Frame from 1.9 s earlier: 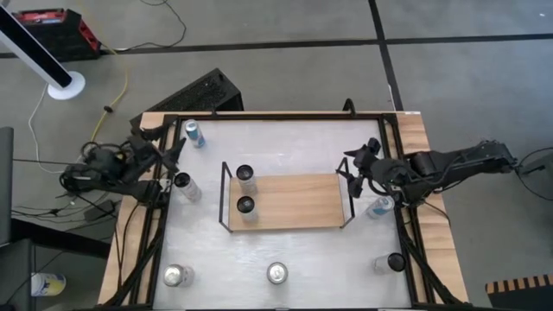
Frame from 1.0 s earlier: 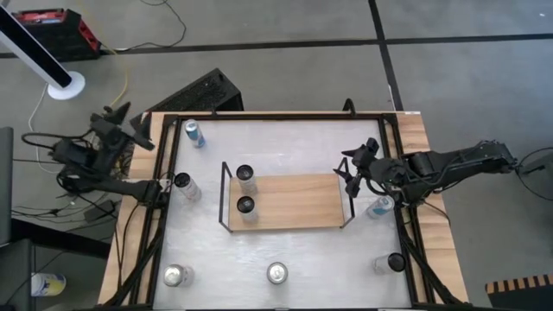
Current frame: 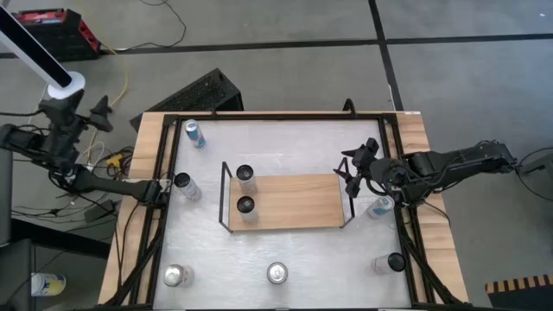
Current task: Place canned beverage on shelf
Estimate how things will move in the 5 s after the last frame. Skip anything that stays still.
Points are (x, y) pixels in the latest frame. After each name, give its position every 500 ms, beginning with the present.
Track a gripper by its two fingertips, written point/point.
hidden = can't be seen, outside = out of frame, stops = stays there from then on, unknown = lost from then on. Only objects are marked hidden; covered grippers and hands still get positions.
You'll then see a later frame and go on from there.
robot's left gripper: (79, 87)/(104, 93) (74, 86)/(99, 91) (74, 86)/(99, 91) (74, 86)/(99, 91) (74, 85)/(98, 90) (83, 91)/(92, 85) (91, 89)/(104, 88) (116, 95)/(123, 98) (171, 137)/(173, 158) (180, 156)/(184, 177) (181, 167)/(185, 187)

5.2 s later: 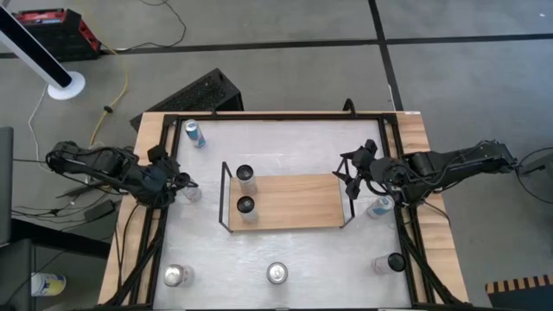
white can with black top: (188, 187) (188, 187) (188, 187) (188, 187) (194, 180) (205, 160) (227, 136) (269, 144) (276, 170) (276, 174) (275, 177)
robot's left gripper: (182, 167)/(185, 187) (184, 171)/(187, 190) (184, 173)/(187, 193) (184, 175)/(187, 191) (189, 177)/(190, 190) (193, 151)/(197, 166) (219, 114)/(223, 130) (268, 131)/(266, 146) (279, 156)/(273, 170) (278, 165)/(272, 179) (279, 165)/(274, 178)

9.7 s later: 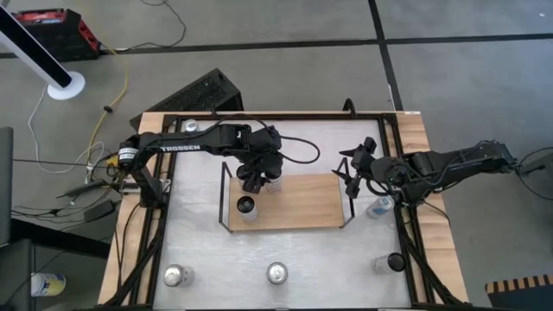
robot's left gripper: (274, 167)/(269, 181) (273, 164)/(267, 182) (273, 151)/(267, 171) (236, 146)/(234, 167) (227, 153)/(227, 173) (221, 156)/(221, 176) stops
robot's right gripper: (332, 170)/(339, 152) (332, 170)/(339, 152) (332, 170)/(339, 152) (303, 180)/(307, 160) (275, 179)/(277, 160) (268, 180)/(270, 162) (268, 183)/(269, 165) (270, 185)/(271, 166) (271, 180)/(272, 161) (268, 178)/(269, 159) (269, 183)/(270, 164)

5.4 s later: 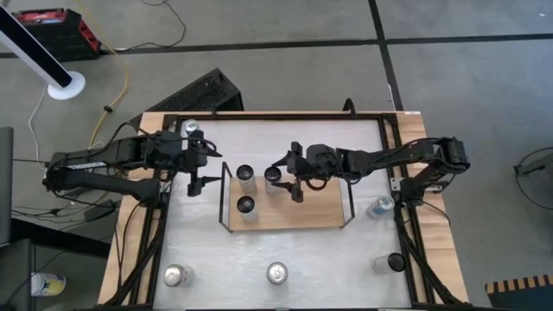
robot's right gripper: (271, 184)/(272, 166) (271, 184)/(272, 166) (271, 181)/(273, 165) (272, 179)/(275, 163) (272, 180)/(276, 163) (274, 182)/(278, 163) (292, 187)/(294, 167) (340, 202)/(343, 182) (364, 242)/(371, 224) (387, 267)/(404, 256) (386, 273)/(404, 262)

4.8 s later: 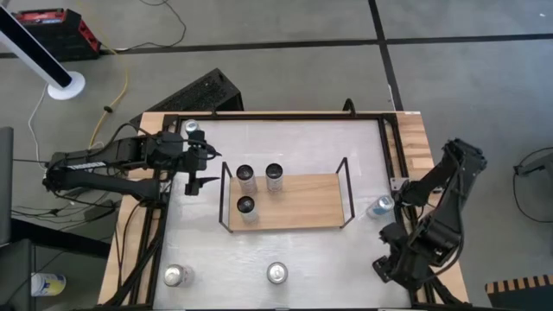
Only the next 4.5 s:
white can with black top: hidden hidden hidden hidden hidden (389, 263) (367, 254) (348, 236) (328, 218) (314, 203)
robot's right gripper: (387, 271)/(405, 261) (389, 271)/(406, 259) (390, 267)/(410, 254) (387, 270)/(408, 256) (386, 271)/(406, 258) (393, 270)/(407, 260) (374, 261)/(384, 249) (346, 238)/(352, 224) (329, 206)/(334, 192) (328, 202)/(331, 187)

